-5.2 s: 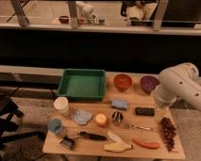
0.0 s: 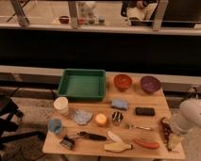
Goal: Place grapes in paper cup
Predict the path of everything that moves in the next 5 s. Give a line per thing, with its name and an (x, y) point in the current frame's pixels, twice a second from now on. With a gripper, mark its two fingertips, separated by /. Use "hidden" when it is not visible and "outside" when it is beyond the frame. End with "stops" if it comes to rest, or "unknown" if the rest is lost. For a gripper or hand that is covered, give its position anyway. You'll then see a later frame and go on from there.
robot's right gripper: (172, 145)/(164, 121) (172, 144)/(166, 125) (174, 149)/(166, 124) (173, 142)/(168, 128) (172, 150)/(164, 126) (174, 145)/(166, 121) (176, 139)/(168, 114) (172, 137)/(165, 113) (171, 136)/(165, 113) (172, 138)/(165, 115) (172, 138)/(166, 116)

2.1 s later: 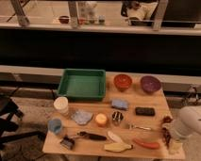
robot's right gripper: (171, 150)/(164, 126) (174, 144)/(166, 119) (175, 139)/(168, 115) (172, 136)/(165, 113) (171, 136)/(165, 114) (172, 138)/(165, 116) (172, 138)/(166, 116) (170, 136)/(166, 121) (168, 129)/(167, 126) stops

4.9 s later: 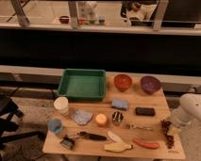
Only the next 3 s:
bunch of dark red grapes: (168, 133) (168, 133) (168, 133) (168, 133) (168, 133) (171, 132) (177, 126)
robot's right gripper: (169, 128)/(168, 127) (169, 128)/(169, 127) (169, 129)/(169, 127) (169, 129)/(169, 127) (169, 128)/(169, 127) (172, 129)/(171, 127) (177, 122)/(177, 120)

